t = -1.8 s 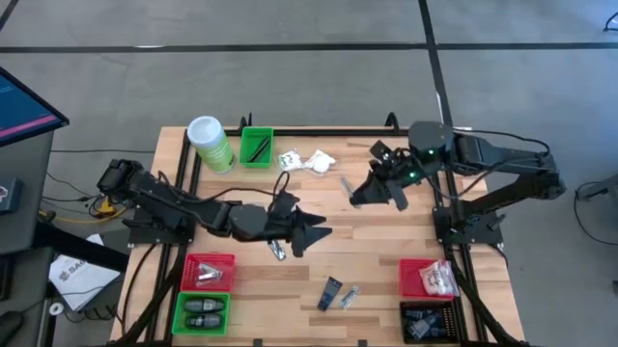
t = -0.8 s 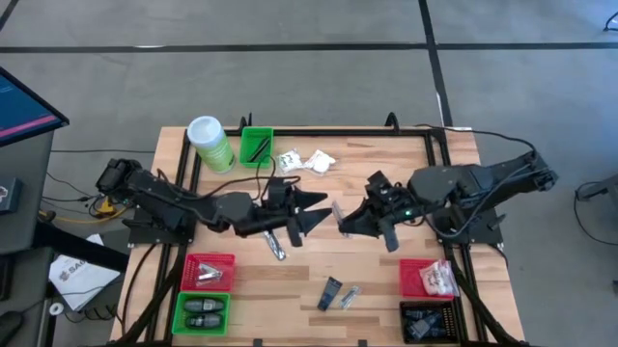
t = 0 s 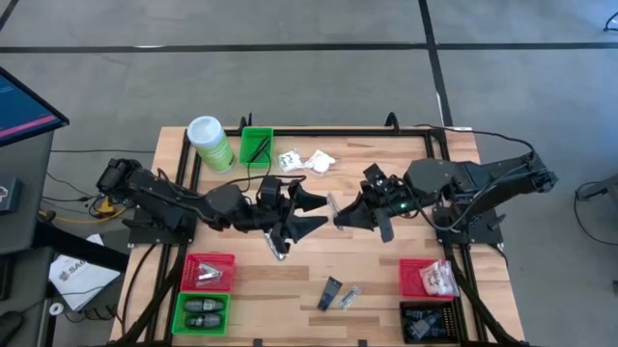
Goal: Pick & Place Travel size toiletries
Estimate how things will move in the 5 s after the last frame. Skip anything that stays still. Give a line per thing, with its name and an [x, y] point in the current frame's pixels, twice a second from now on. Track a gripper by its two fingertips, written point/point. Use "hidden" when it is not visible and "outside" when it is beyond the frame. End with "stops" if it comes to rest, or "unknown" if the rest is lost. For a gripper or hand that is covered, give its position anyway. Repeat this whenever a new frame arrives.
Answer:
small clear wrapped toiletry packet: [335, 211] [325, 217] [325, 216] [326, 214] [326, 216] [295, 219] hidden hidden [210, 277] stops
robot's left gripper: [331, 201]/[328, 218] [332, 198]/[329, 215] [332, 201]/[328, 219] [331, 205]/[329, 213] [331, 209]/[330, 212] [302, 215]/[303, 217] [248, 245]/[249, 247] [216, 266]/[217, 269] [206, 271]/[207, 274] [203, 274]/[205, 278] [197, 274]/[203, 284]
robot's right gripper: [334, 221]/[334, 219] [325, 226]/[325, 224] [324, 224]/[324, 222] [324, 222]/[324, 220] [324, 223]/[324, 217] [331, 234]/[327, 220] [331, 234]/[327, 218] [325, 216]/[322, 202] [316, 210]/[313, 197] [310, 205]/[308, 193] [313, 215]/[309, 202]

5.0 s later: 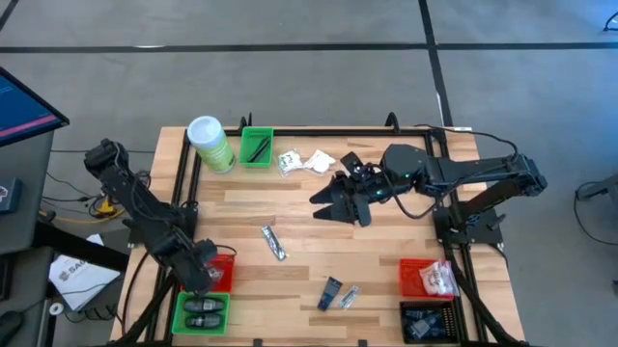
robot's left gripper: [197, 274]/[203, 284] [208, 276]/[213, 282] [236, 268]/[237, 270] [277, 268]/[277, 268] [329, 293]/[329, 293] [339, 313]/[339, 313] [328, 317]/[328, 317] [325, 317]/[325, 317] [323, 315]/[323, 315] [313, 302]/[313, 302] [307, 287]/[307, 287]
robot's right gripper: [313, 215]/[309, 202] [330, 233]/[319, 223] [337, 238]/[335, 234] [360, 255]/[360, 255] [378, 274]/[378, 274] [382, 285]/[382, 285] [375, 289]/[375, 289] [366, 279]/[366, 279] [362, 275]/[362, 275] [361, 274]/[361, 274] [349, 281]/[348, 278]

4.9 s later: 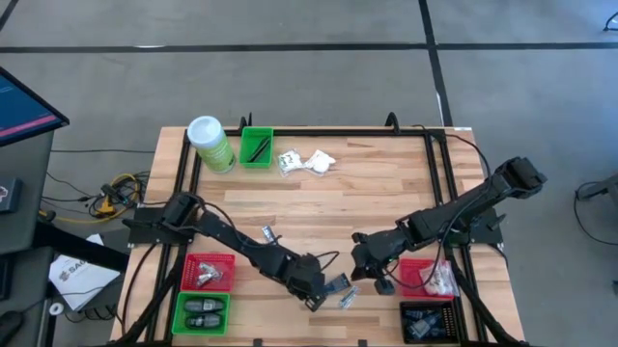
robot's left gripper: [309, 294]/[309, 294] [311, 275]/[311, 275] [297, 280]/[297, 280] [302, 300]/[302, 300] [305, 295]/[305, 295] stops
robot's right gripper: [352, 280]/[351, 279] [336, 289]/[331, 276] [336, 293]/[330, 277] [332, 295]/[326, 280] [333, 297]/[327, 281] [330, 296]/[324, 281] [331, 297]/[326, 281] [332, 297]/[327, 281] [334, 294]/[329, 279] [334, 290]/[332, 283] [345, 283]/[343, 277]

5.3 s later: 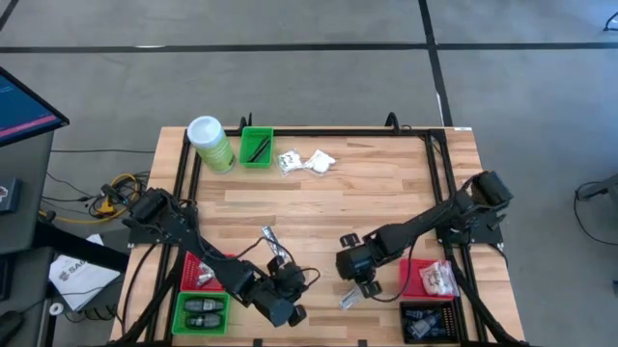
dark blue toiletry tube: hidden hidden [406, 284] [421, 310] hidden hidden hidden hidden hidden hidden [425, 319]
robot's left gripper: [308, 288]/[308, 288] [312, 287]/[312, 287] [316, 290]/[316, 290] [310, 304]/[310, 304] [308, 309]/[308, 309] [308, 310]/[308, 310] [308, 310]/[308, 310] [308, 310]/[308, 310] [309, 310]/[309, 310] stops
robot's right gripper: [350, 278]/[348, 272] [371, 269]/[369, 262] [403, 290]/[401, 283] [419, 319]/[417, 311] [422, 326]/[420, 318] [421, 324]/[419, 316] [423, 330]/[419, 315] [427, 327]/[421, 307] [407, 324]/[401, 303] [388, 319]/[380, 299] [383, 313]/[374, 295]

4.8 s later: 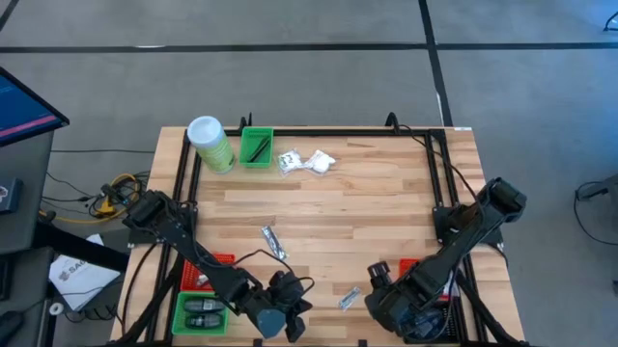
small silver-blue toiletry packet: [350, 298] [350, 298] [350, 298] [350, 298] [350, 298] [350, 298] [350, 296] hidden [337, 262] [332, 225] [334, 195]
robot's left gripper: [312, 307]/[312, 307] [314, 300]/[314, 300] [314, 299]/[314, 299] [314, 297]/[314, 297] [316, 291]/[316, 291] [315, 291]/[315, 291] [315, 291]/[315, 291] [314, 292]/[314, 292] [297, 277]/[297, 277] [305, 250]/[305, 251] [322, 194]/[325, 203]
robot's right gripper: [383, 314]/[375, 295] [371, 308]/[362, 290] [362, 305]/[351, 290] [360, 301]/[349, 287] [361, 300]/[349, 286] [359, 300]/[348, 286] [356, 295]/[353, 291] [354, 283]/[352, 280] [347, 265]/[346, 262] [338, 233]/[338, 230] [343, 205]/[343, 202]

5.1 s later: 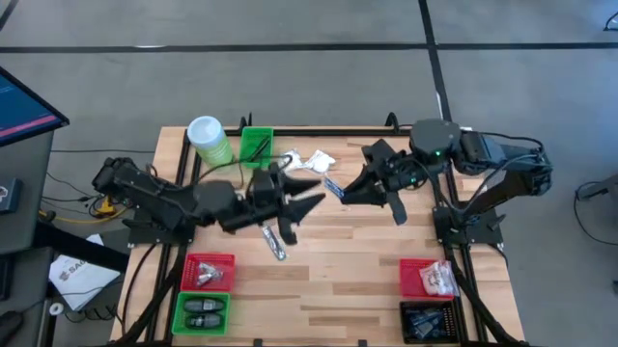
small silver-blue toiletry packet: [334, 189] [330, 164] [319, 164] [318, 163] [318, 163] [321, 168] hidden hidden hidden hidden hidden
robot's left gripper: [322, 182]/[326, 194] [324, 159]/[330, 177] [329, 147]/[332, 165] [331, 151]/[333, 166] [332, 157]/[332, 161] [333, 161]/[334, 164] [319, 188]/[320, 190] [282, 221]/[283, 223] [238, 240]/[239, 243] [216, 257]/[217, 260] [209, 270]/[209, 272]
robot's right gripper: [342, 200]/[341, 198] [337, 178]/[336, 175] [326, 179]/[325, 176] [324, 176]/[324, 173] [326, 179]/[324, 172] [338, 183]/[331, 167] [343, 183]/[339, 168] [343, 188]/[339, 171] [343, 189]/[339, 172] [312, 204]/[311, 186] [297, 212]/[299, 193]

